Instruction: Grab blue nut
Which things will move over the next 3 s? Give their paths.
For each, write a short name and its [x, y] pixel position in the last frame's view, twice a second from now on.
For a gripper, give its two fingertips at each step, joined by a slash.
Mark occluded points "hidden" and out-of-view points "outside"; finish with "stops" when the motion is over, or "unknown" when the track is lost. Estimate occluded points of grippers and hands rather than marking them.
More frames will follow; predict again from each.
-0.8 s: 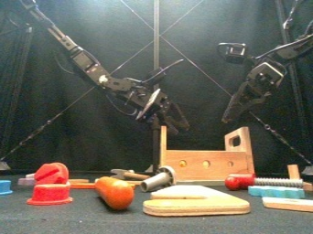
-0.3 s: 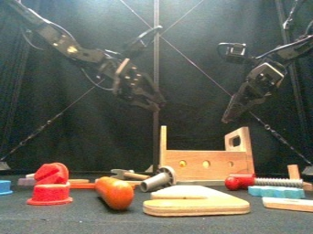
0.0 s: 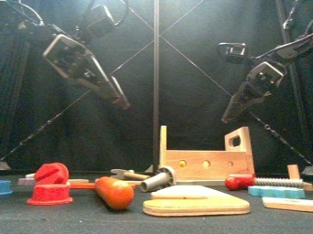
left gripper: [124, 108]/[129, 106] [67, 111]/[87, 119] [19, 132]/[43, 145] [0, 174]/[16, 178] [0, 192]/[18, 191] [0, 192]/[20, 191] [0, 192]/[11, 192]

